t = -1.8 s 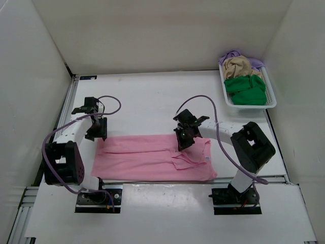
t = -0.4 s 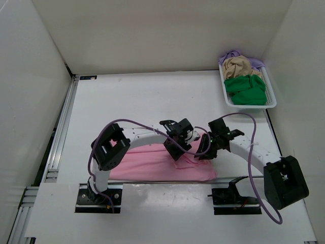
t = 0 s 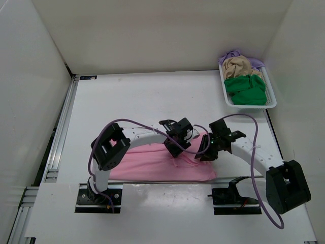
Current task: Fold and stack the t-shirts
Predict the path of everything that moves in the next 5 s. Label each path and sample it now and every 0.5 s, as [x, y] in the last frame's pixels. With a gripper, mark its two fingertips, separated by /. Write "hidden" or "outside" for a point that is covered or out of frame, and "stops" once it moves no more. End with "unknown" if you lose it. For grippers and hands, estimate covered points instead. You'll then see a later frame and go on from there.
pink t-shirt: [154, 158] [154, 158] [154, 158] [153, 149] [152, 140] [151, 131] [152, 125] [152, 121] [153, 119] stops
robot's left gripper: [172, 151]/[176, 157] [172, 152]/[175, 156] [169, 153]/[170, 155] [163, 147]/[173, 158] [107, 142]/[114, 143] [90, 138]/[102, 137] [92, 145]/[105, 142] [79, 119]/[96, 116] [69, 109]/[87, 105] [97, 147]/[112, 146] [103, 150]/[117, 151]
robot's right gripper: [195, 157]/[200, 159] [196, 160]/[198, 161] [199, 161]/[199, 161] [202, 148]/[202, 148] [199, 146]/[199, 146] [179, 91]/[179, 91] [185, 91]/[185, 91] [181, 94]/[181, 94] [178, 71]/[186, 76] [172, 142]/[182, 144] [159, 160]/[164, 161]

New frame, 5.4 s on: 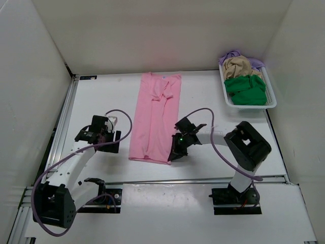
pink t-shirt: [155, 118] [164, 126] [164, 126] [164, 126] [164, 120] [163, 108] [162, 104] stops
robot's left gripper: [103, 148]/[117, 150] [137, 143]/[147, 151] [139, 161]/[148, 166] [144, 167]/[148, 169] [146, 159]/[146, 159] [141, 122]/[141, 122] [143, 110]/[143, 110] [133, 100]/[142, 101] [120, 111]/[130, 114] [123, 106]/[133, 110] [133, 119]/[142, 122]
robot's right gripper: [168, 160]/[168, 160] [185, 167]/[190, 167] [182, 169]/[187, 169] [184, 170]/[185, 170] [181, 159]/[181, 159] [181, 114]/[181, 114] [181, 101]/[181, 101] [180, 95]/[187, 99] [182, 114]/[190, 117] [179, 114]/[187, 118] [179, 123]/[187, 127]

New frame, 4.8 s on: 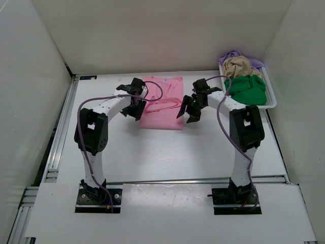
pink t-shirt: [161, 103] [161, 103] [160, 108] [162, 121] [162, 128] [165, 132] [168, 135] [168, 134] stops
robot's left gripper: [127, 116]/[136, 120] [137, 123]/[144, 125] [142, 125]/[142, 125] [139, 150]/[139, 150] [139, 150]/[139, 150] [127, 153]/[135, 160] [150, 133]/[159, 142] [155, 136]/[163, 145] [152, 132]/[161, 141] [144, 115]/[154, 121] [133, 113]/[144, 119]
robot's right gripper: [178, 118]/[186, 122] [179, 125]/[185, 129] [181, 129]/[181, 129] [187, 147]/[187, 147] [191, 151]/[191, 151] [192, 155]/[195, 156] [191, 144]/[191, 144] [186, 152]/[186, 152] [187, 153]/[187, 153] [187, 153]/[187, 153] [185, 142]/[194, 145]

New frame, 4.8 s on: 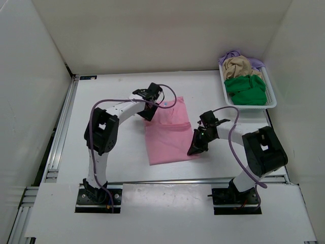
pink t-shirt: [168, 132] [168, 132] [168, 132] [168, 132] [166, 132] [165, 135] [167, 138] [169, 135] [170, 129] [168, 125] [166, 124]
robot's left gripper: [134, 113]/[145, 119] [136, 147]/[146, 154] [141, 157]/[151, 163] [143, 160]/[148, 162] [144, 161]/[144, 161] [131, 156]/[131, 156] [139, 132]/[139, 132] [146, 121]/[146, 121] [148, 117]/[148, 117] [136, 110]/[144, 112] [142, 107]/[148, 110]
robot's right gripper: [188, 153]/[189, 153] [190, 144]/[200, 147] [191, 158]/[191, 158] [188, 156]/[195, 159] [188, 162]/[188, 162] [190, 150]/[190, 150] [194, 137]/[194, 137] [195, 127]/[195, 127] [193, 115]/[193, 115] [188, 106]/[194, 111] [184, 107]/[184, 107]

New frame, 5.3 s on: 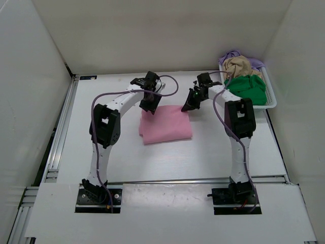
pink t-shirt: [166, 124] [162, 121] [162, 121] [161, 121] [130, 109] [104, 90] [97, 86] [93, 84] stops
robot's left gripper: [147, 111]/[153, 114] [139, 104]/[150, 108] [133, 122]/[144, 125] [141, 127]/[141, 127] [113, 112]/[113, 112] [84, 97]/[84, 97] [75, 90]/[75, 90] [63, 86]/[74, 81] [92, 79]/[104, 77] [92, 87]/[104, 85] [83, 76]/[98, 73]
robot's right gripper: [182, 110]/[182, 110] [180, 105]/[180, 105] [183, 121]/[187, 123] [182, 129]/[186, 131] [190, 119]/[195, 121] [195, 118]/[200, 120] [194, 115]/[199, 117] [194, 115]/[199, 117] [193, 116]/[198, 118] [201, 92]/[208, 96] [236, 73]/[243, 81]

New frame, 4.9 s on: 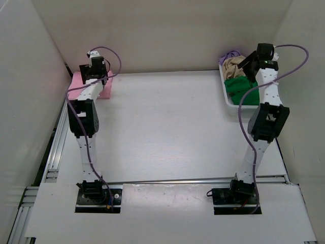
green t-shirt: [246, 90] [251, 90] [255, 90] [251, 85] [246, 90] [244, 94] [245, 92] [214, 89] [148, 104] [131, 118] [124, 124]
beige t-shirt: [241, 70] [243, 73] [244, 75] [242, 73] [240, 80] [240, 86] stops
robot's left gripper: [85, 79]/[99, 77] [83, 79]/[100, 77] [85, 93]/[103, 93] [89, 102]/[107, 102] [87, 105]/[105, 105] [89, 109]/[106, 109] [88, 112]/[105, 112] [86, 112]/[104, 112] [81, 113]/[98, 112] [86, 137]/[103, 137] [86, 136]/[102, 137]
robot's right gripper: [239, 69]/[247, 78] [236, 87]/[236, 87] [266, 62]/[266, 62] [270, 40]/[270, 40] [248, 54]/[261, 64] [239, 87]/[253, 95] [244, 95]/[244, 95] [257, 33]/[257, 33] [165, 50]/[171, 49] [165, 111]/[180, 112] [148, 132]/[154, 132]

